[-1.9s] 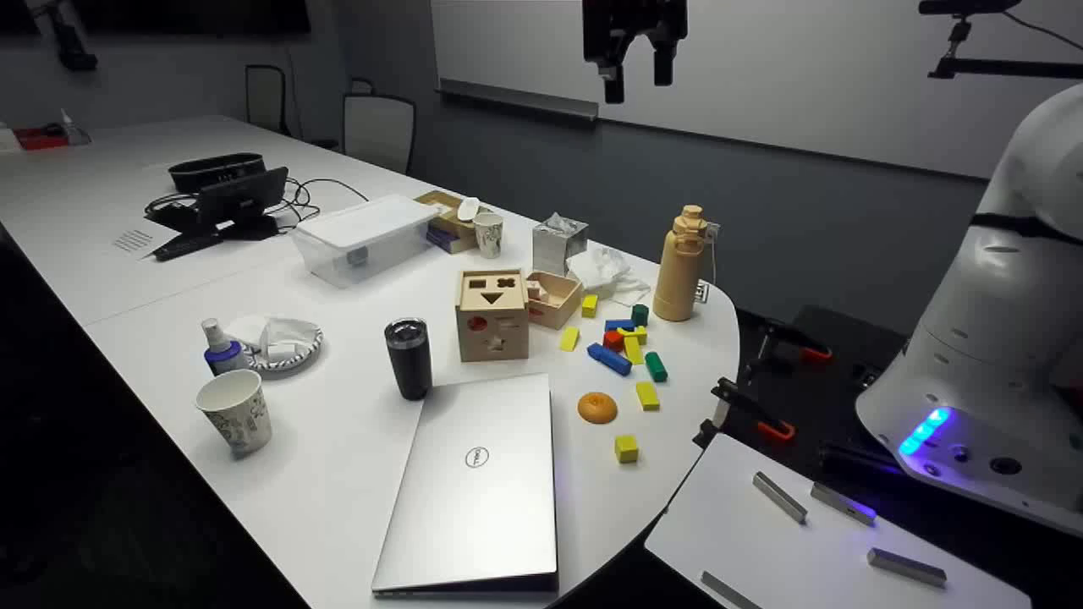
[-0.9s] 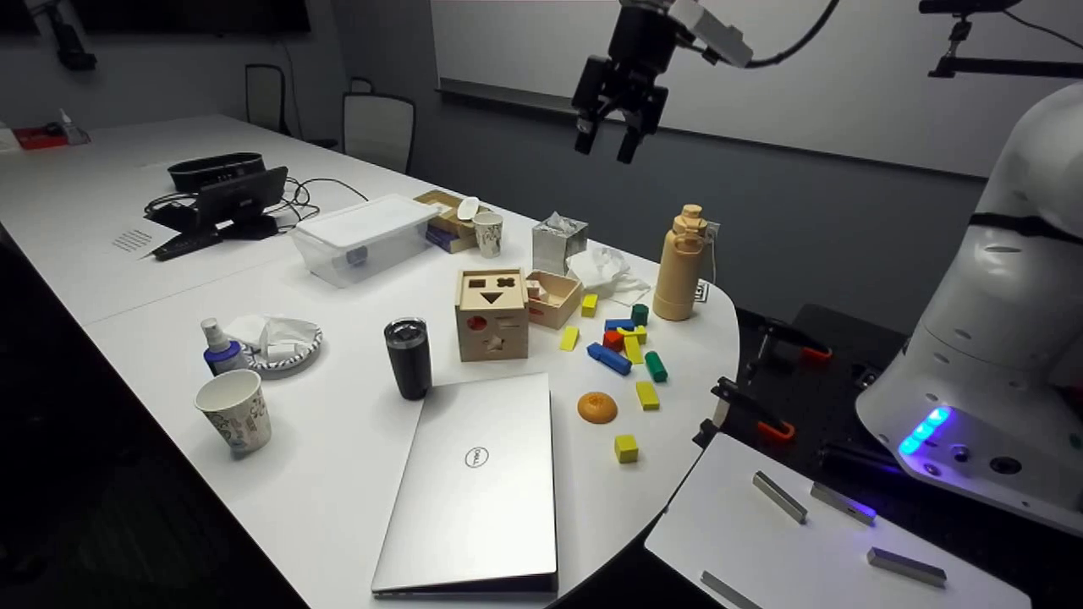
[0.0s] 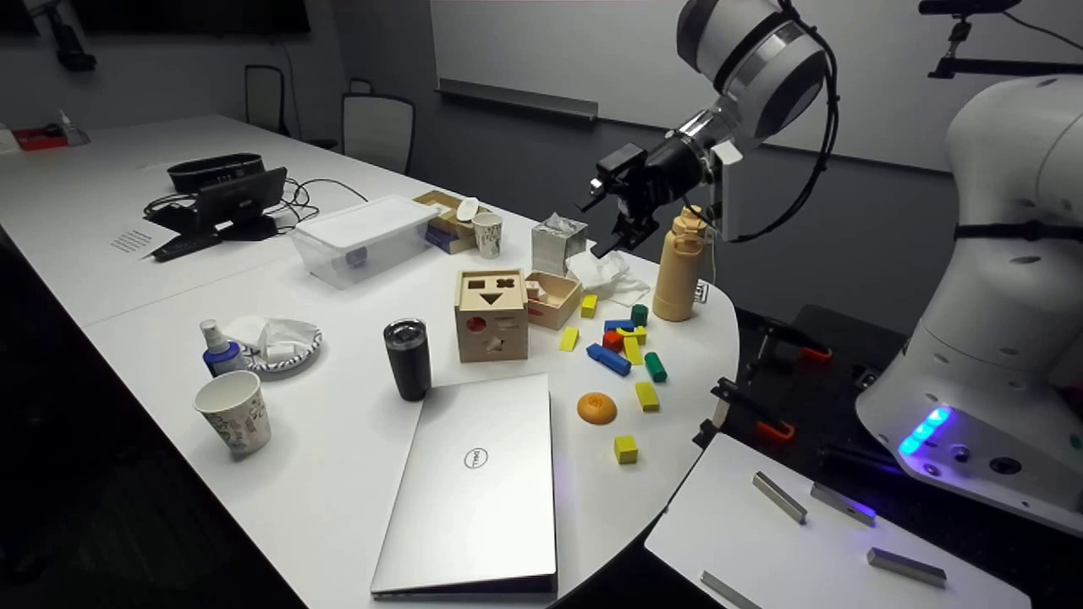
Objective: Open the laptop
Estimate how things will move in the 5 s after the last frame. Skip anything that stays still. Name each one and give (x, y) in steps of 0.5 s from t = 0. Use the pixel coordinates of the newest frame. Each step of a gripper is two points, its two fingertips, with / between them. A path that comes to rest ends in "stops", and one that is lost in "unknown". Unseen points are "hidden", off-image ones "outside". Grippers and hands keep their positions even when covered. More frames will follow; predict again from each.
gripper: (595, 256)/(580, 214) (601, 319)/(586, 279) (582, 380)/(559, 349) (553, 398)/(531, 375) (548, 397)/(527, 374) (565, 380)/(540, 362) (556, 377)/(531, 358) (557, 384)/(530, 364) (556, 395)/(529, 376) (546, 398)/(519, 378) (537, 396)/(512, 379)

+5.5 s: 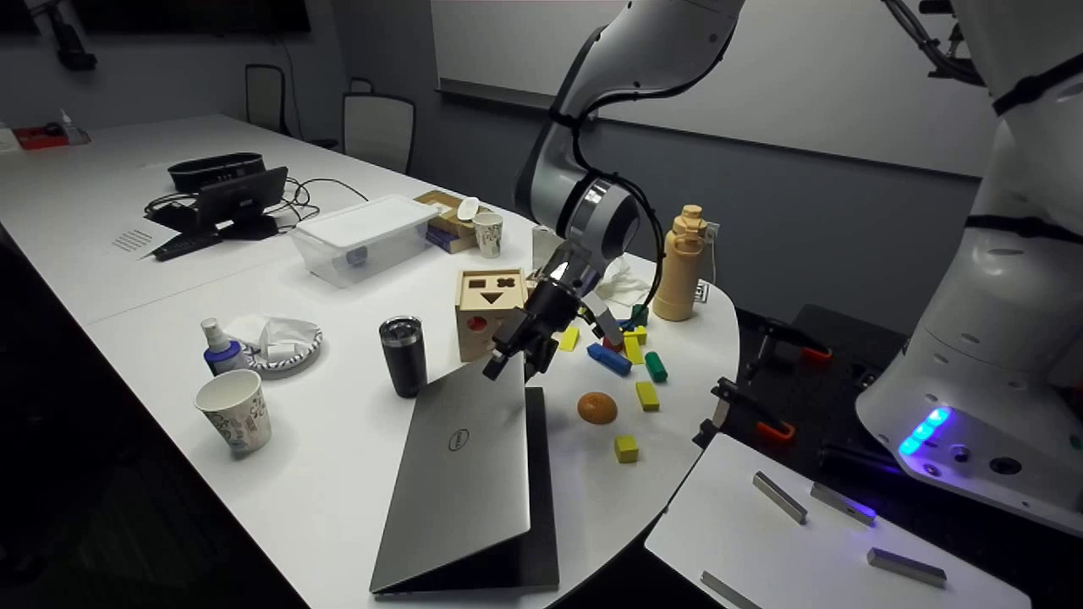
silver Dell laptop: (470, 479) (469, 475) (467, 474) (461, 474) (452, 474) (445, 470) stops
gripper: (515, 390)/(493, 379) (494, 370)/(476, 362) (467, 359)/(450, 351) (429, 347)/(414, 339) (402, 361)/(389, 356) (378, 352)/(369, 347) (400, 339)/(389, 336) (451, 351)/(439, 360) (476, 378)/(473, 382) (484, 393)/(484, 393) (477, 392)/(477, 392)

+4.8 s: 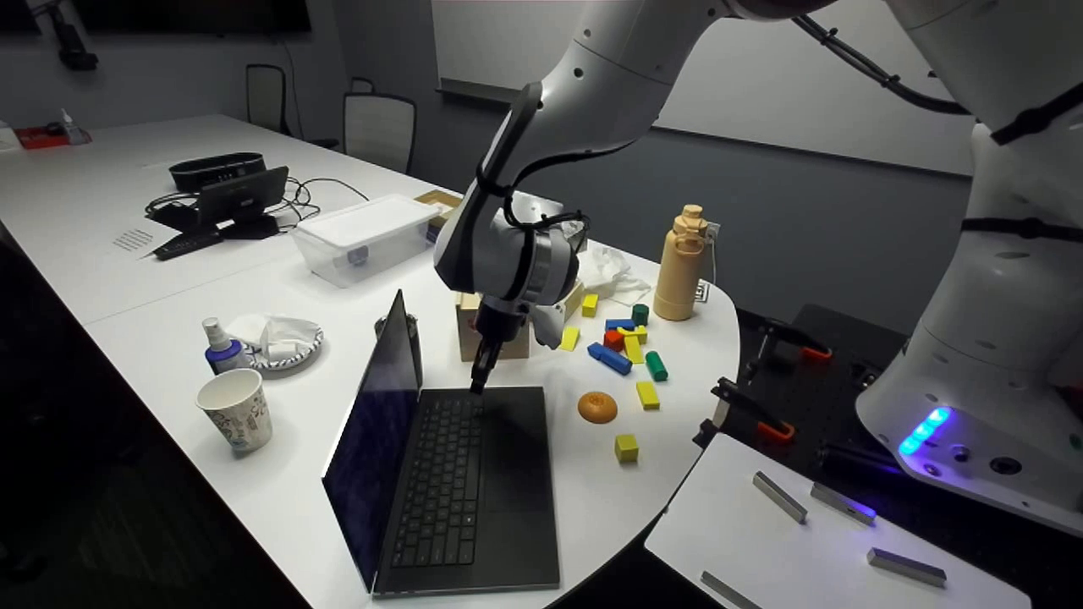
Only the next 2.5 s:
gripper: (478, 390)/(478, 390) (473, 404)/(473, 404) (471, 407)/(471, 407) (469, 406)/(469, 406) (450, 389)/(450, 389) (454, 334)/(453, 335)

